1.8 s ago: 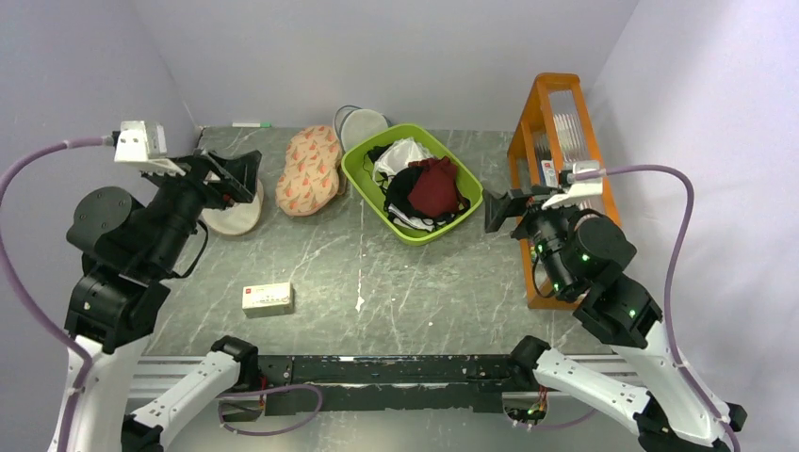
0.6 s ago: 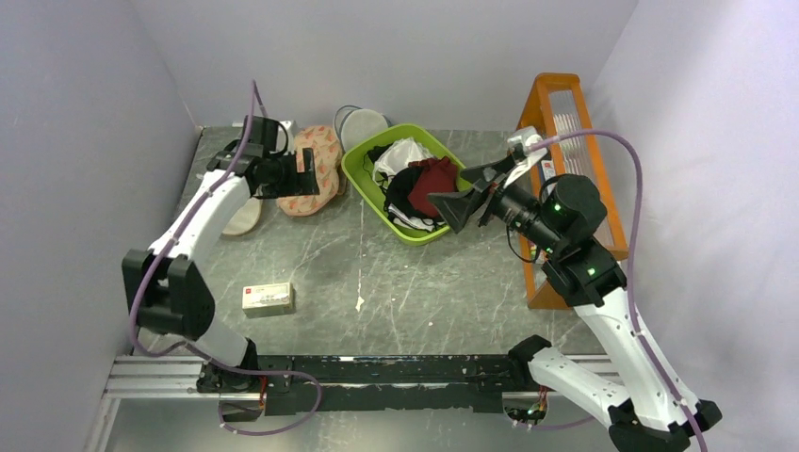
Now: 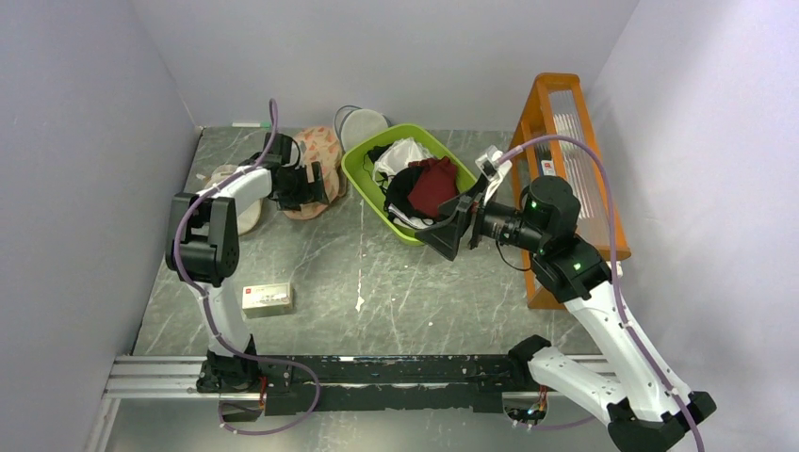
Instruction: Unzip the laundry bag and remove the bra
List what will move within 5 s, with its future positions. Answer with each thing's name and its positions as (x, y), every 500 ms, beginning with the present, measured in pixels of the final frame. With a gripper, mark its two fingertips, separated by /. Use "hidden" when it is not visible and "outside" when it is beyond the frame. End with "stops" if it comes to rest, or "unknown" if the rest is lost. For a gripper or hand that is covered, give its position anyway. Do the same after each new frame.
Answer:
peach patterned laundry bag: (311, 174) (312, 205) (312, 214) (312, 215) (314, 214) (312, 218) (311, 224) (311, 226) (311, 226) (317, 230) (325, 238)
robot's left gripper: (304, 209)/(330, 203) (320, 240)/(342, 230) (299, 232)/(324, 221) (292, 261)/(307, 242) (304, 244)/(307, 239) (309, 237)/(309, 237) (317, 243)/(317, 243) (319, 245)/(319, 245) (320, 246)/(320, 246) (320, 253)/(320, 253) (309, 264)/(315, 255)
robot's right gripper: (416, 232)/(437, 207) (410, 238)/(434, 220) (371, 266)/(397, 247) (360, 273)/(386, 255) (357, 279)/(384, 259) (327, 282)/(348, 275) (317, 271)/(327, 267) (316, 263)/(328, 259) (324, 259)/(325, 259) (354, 266)/(355, 266) (365, 279)/(366, 278)

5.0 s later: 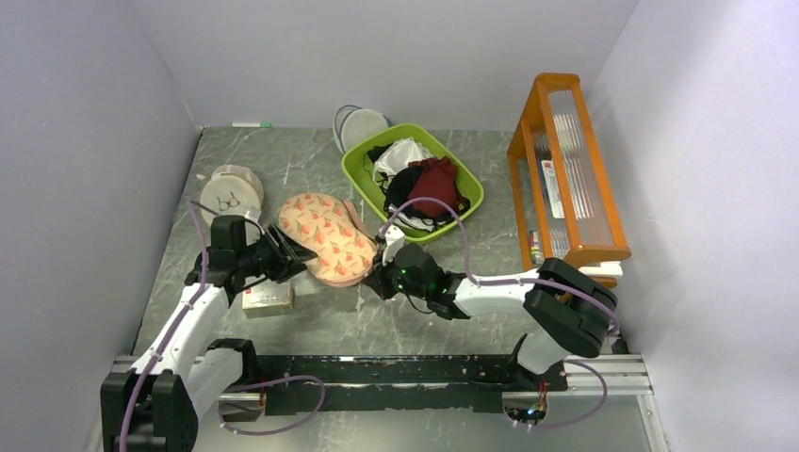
peach patterned laundry bag: (326, 238) (326, 241) (325, 241) (325, 243) (337, 250) (344, 256) (345, 259) (345, 261) (348, 264) (366, 278) (381, 280)
robot's left gripper: (307, 266)/(316, 254) (309, 261)/(332, 252) (333, 273)/(355, 274) (344, 275)/(346, 276) (338, 287)/(338, 287) (323, 286)/(347, 285) (341, 288)/(368, 292) (348, 296)/(365, 300) (356, 299)/(356, 299) (355, 309)/(355, 309) (343, 307)/(343, 307)
robot's right gripper: (364, 280)/(365, 279) (355, 275)/(356, 274) (354, 275)/(355, 275) (354, 279)/(355, 278) (377, 277)/(378, 276) (378, 292)/(379, 291) (367, 290)/(368, 290) (365, 295)/(366, 294) (371, 297)/(372, 296) (387, 305)/(387, 304) (400, 315)/(400, 315)

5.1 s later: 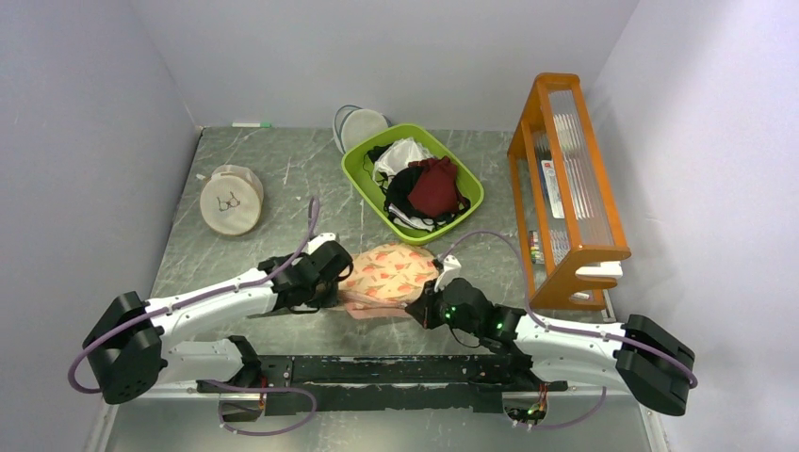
peach patterned laundry bag: (385, 280) (377, 280) (368, 284) (367, 285) (366, 286) (365, 285) (361, 286) (356, 288) (353, 287) stops
robot's left gripper: (335, 299)/(335, 299) (316, 289)/(342, 289) (336, 272)/(364, 277) (366, 285)/(391, 301) (374, 294)/(385, 300) (374, 296)/(374, 296) (351, 296)/(365, 303) (356, 282)/(378, 295) (341, 268)/(368, 278) (384, 281)/(402, 297) (390, 294)/(400, 301)
robot's right gripper: (407, 307)/(408, 307) (409, 305)/(410, 304) (401, 297)/(402, 297) (400, 296)/(401, 296) (399, 298)/(400, 297) (423, 282)/(424, 282) (416, 291)/(417, 291) (406, 297)/(406, 296) stops

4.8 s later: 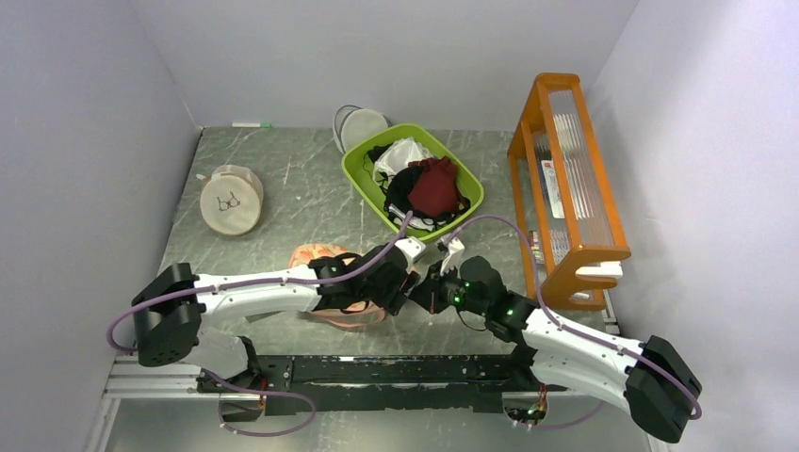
peach patterned laundry bag: (351, 286) (346, 285) (345, 277) (348, 285) (354, 297) stops
robot's left gripper: (389, 285)/(407, 301) (387, 295)/(387, 295) (369, 286)/(369, 286) (371, 287)/(371, 287) (366, 283)/(389, 300) (343, 247)/(371, 257) (306, 243)/(336, 240) (299, 242)/(330, 242) (284, 230)/(317, 233) (277, 228)/(311, 229) (277, 227)/(311, 229)
robot's right gripper: (407, 293)/(408, 293) (411, 289)/(412, 289) (414, 278)/(415, 278) (406, 274)/(407, 273) (420, 268)/(442, 265) (389, 265)/(416, 254) (365, 267)/(395, 254) (388, 235)/(420, 228) (356, 304)/(378, 271) (360, 341)/(375, 308) (346, 335)/(362, 305)

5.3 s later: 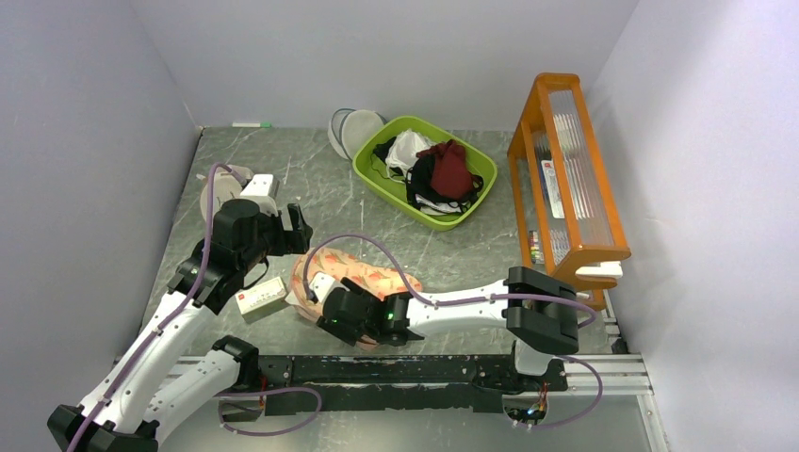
peach patterned laundry bag: (357, 300) (357, 300) (358, 295) (361, 276) stops
white bra: (351, 296) (351, 296) (351, 296) (351, 296) (351, 296) (351, 296) (351, 296) (351, 296) (351, 294) (357, 262) (384, 167)
robot's right gripper: (341, 326)/(354, 304) (345, 318)/(351, 308) (355, 277)/(358, 273) (384, 213)/(394, 204) (370, 222)/(401, 202) (378, 281)/(408, 270) (396, 293)/(412, 292) (398, 299)/(411, 299) (392, 295)/(397, 296) (390, 262)/(391, 262) (395, 137)/(396, 138)

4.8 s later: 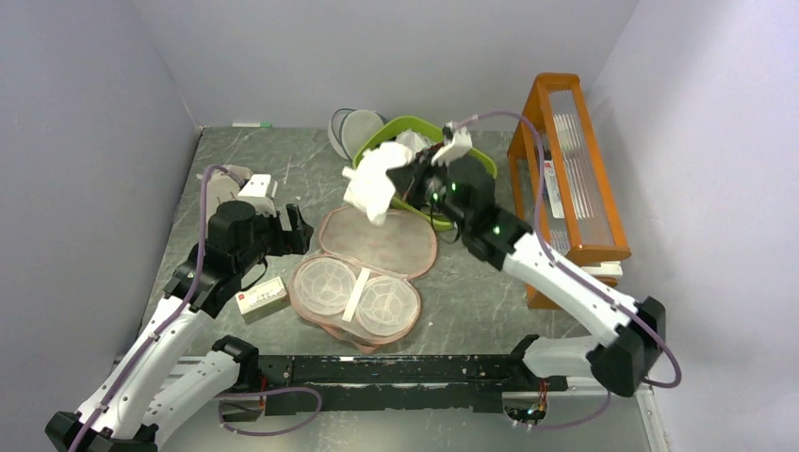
peach patterned laundry bag: (363, 276) (363, 276) (363, 276) (363, 276) (363, 276) (363, 276) (363, 276) (361, 275) (357, 277) (354, 294) (354, 301)
white bra: (376, 181) (399, 139) (420, 162) stops
robot's right gripper: (389, 171)/(391, 172) (421, 129)/(422, 130) (460, 175)/(461, 175) (457, 181)/(484, 182) (424, 259)/(450, 257) (425, 247)/(446, 247) (421, 245)/(431, 244) (411, 224)/(412, 224) (386, 247)/(386, 246) (376, 303)/(376, 301) (388, 335)/(387, 334)

